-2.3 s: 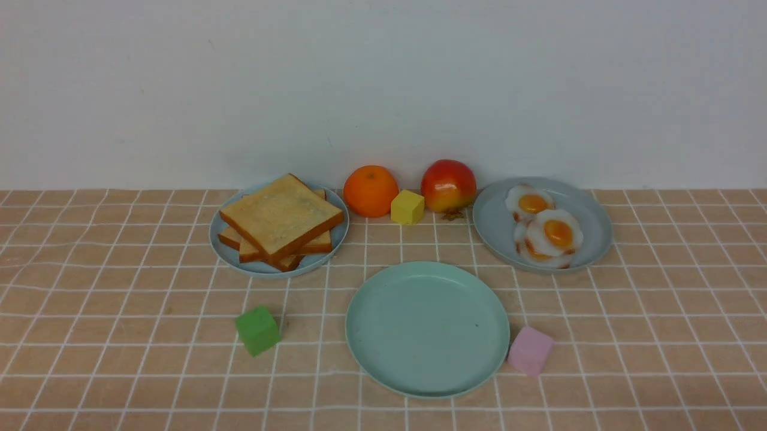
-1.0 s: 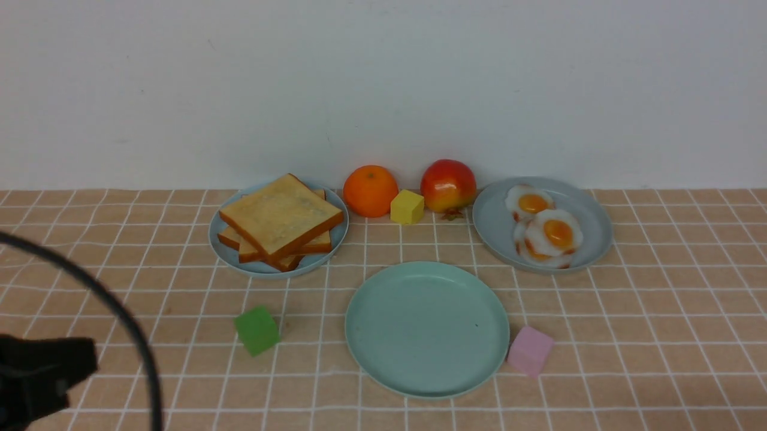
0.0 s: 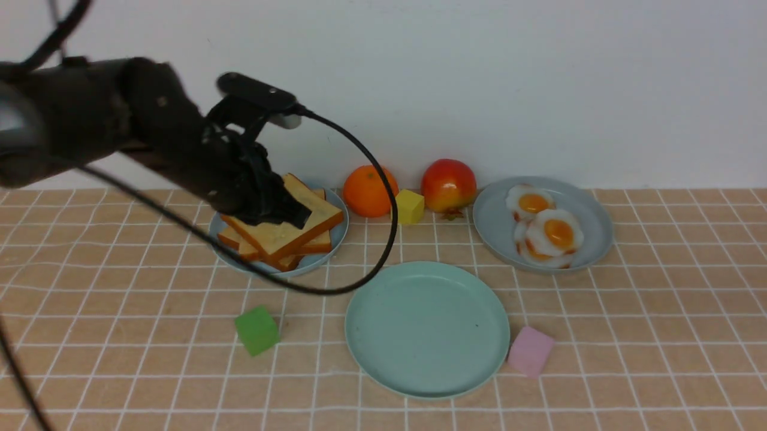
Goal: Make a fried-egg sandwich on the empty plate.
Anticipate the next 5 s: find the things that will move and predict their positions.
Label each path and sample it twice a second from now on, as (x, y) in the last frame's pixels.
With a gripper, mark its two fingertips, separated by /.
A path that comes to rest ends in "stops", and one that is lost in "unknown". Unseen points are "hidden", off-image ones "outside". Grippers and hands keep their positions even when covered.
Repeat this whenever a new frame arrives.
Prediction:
slice of toast: (280, 215) (280, 215) (280, 215) (365, 277) (425, 318) (428, 330) stops
robot's left gripper: (281, 215)/(281, 216) (286, 219)/(313, 237) (294, 229)/(304, 236) (311, 190)/(316, 193) (443, 334)/(446, 339) (437, 320)/(449, 346) (399, 169)/(402, 171) (183, 257)/(183, 257) (204, 263)/(204, 263) (206, 263)/(206, 263) (211, 265)/(211, 265)
robot's right gripper: outside outside outside outside outside outside (669, 303)/(707, 296) (594, 221)/(625, 225) (567, 207)/(598, 217) (550, 211)/(579, 223) (549, 213)/(571, 223)

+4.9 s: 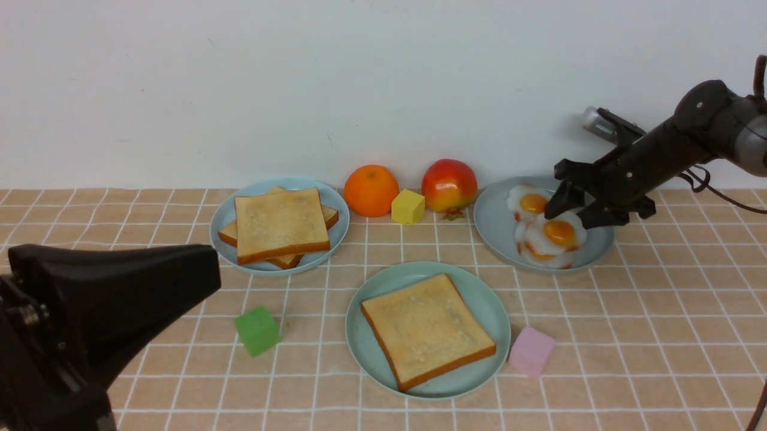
fried egg: (557, 232) (550, 204) (543, 176) (436, 308) (411, 317) (419, 323) stops
robot's left gripper: (211, 265)/(211, 265) (211, 265)/(211, 265) (182, 295)/(182, 295) (163, 310)/(163, 310) (156, 319)/(156, 319) (154, 324)/(155, 324) (263, 360)/(263, 360) (291, 256)/(291, 256) (277, 226)/(290, 251) (283, 234)/(294, 255) (287, 237)/(291, 244)
robot's right gripper: (547, 212)/(573, 223) (552, 209)/(560, 213) (547, 139)/(551, 141) (433, 274)/(439, 275) (413, 283)/(418, 285) (427, 275)/(449, 280) (630, 182)/(647, 180) outside outside stops

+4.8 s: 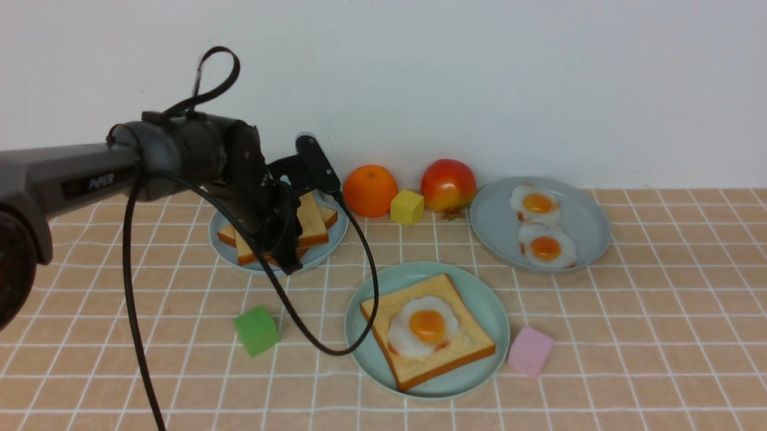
slice of toast: (279, 223) (278, 220) (284, 204) (383, 284) (431, 330) stops
robot's left gripper: (286, 236)/(291, 246) (289, 236)/(289, 236) (286, 199)/(286, 199) (456, 314)/(456, 314) (460, 343)/(460, 343) (455, 334)/(465, 355) (494, 228)/(494, 228) (270, 305)/(270, 305) (194, 399)/(194, 399) (207, 430)/(207, 430) outside

